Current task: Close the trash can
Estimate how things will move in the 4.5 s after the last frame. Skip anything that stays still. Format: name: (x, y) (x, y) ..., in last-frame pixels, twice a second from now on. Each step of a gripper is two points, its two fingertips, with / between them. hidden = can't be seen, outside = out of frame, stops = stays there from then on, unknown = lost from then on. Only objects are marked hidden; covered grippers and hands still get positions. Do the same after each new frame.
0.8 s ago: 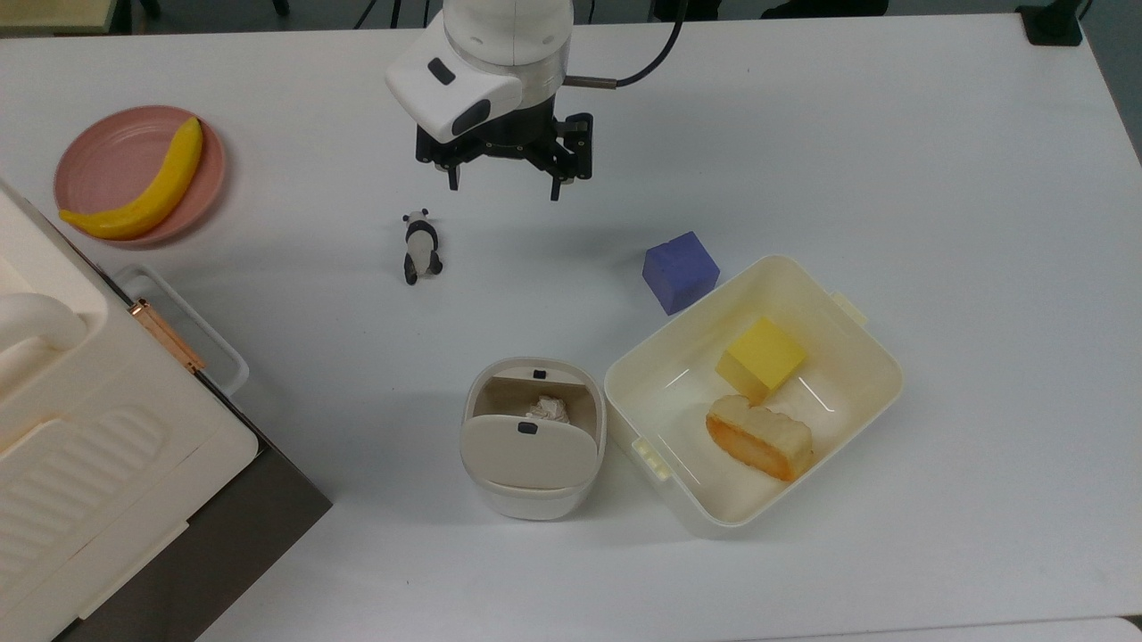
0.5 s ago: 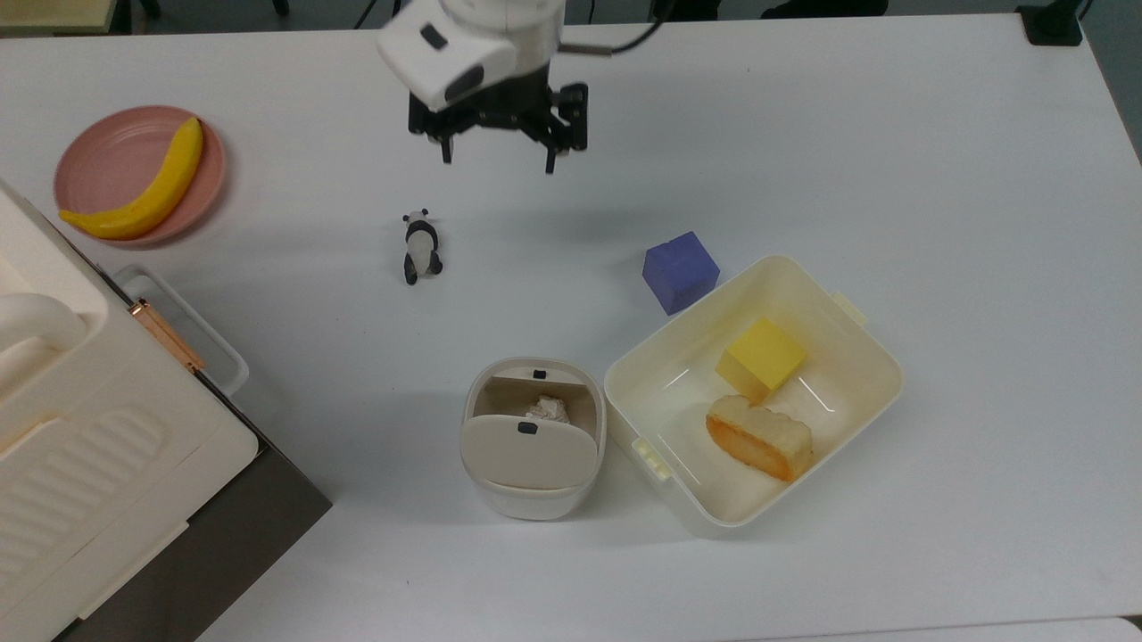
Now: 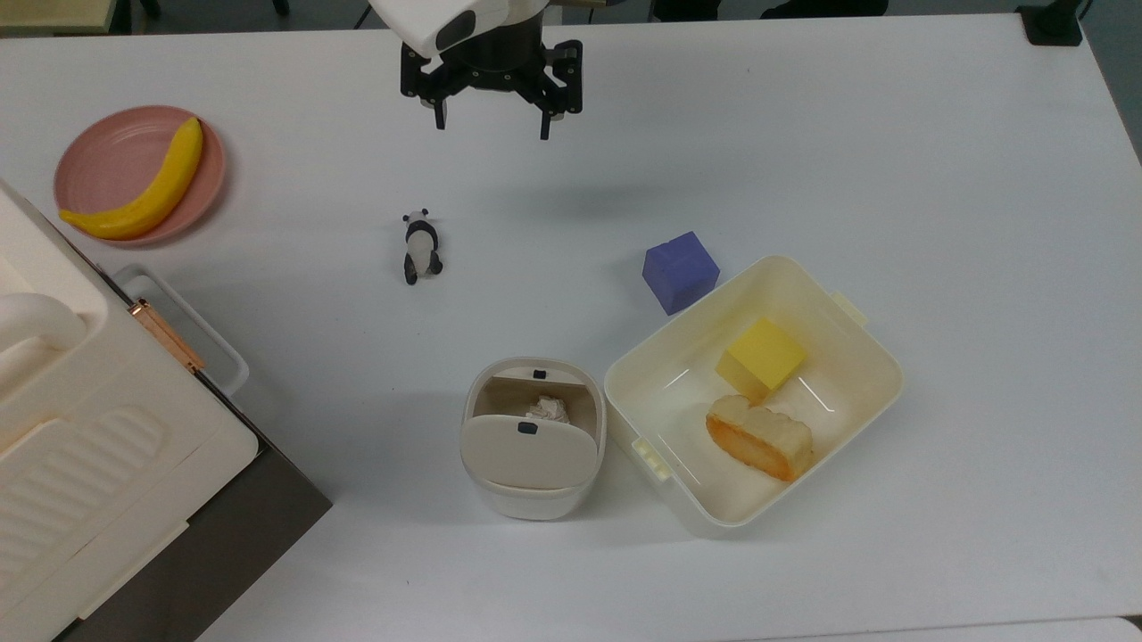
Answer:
white trash can lid: (530, 453) (530, 453) (530, 453) (530, 453) (530, 453) (530, 452) (530, 440) (533, 429) stops
gripper: (446, 123)/(541, 133) (445, 123)/(539, 134) (454, 141)/(518, 144) (498, 281)/(498, 281) (490, 394)/(491, 394) (544, 477)/(545, 477) (545, 449)/(546, 449) (539, 410)/(540, 410) (539, 405)/(539, 405) (504, 252)/(520, 255)

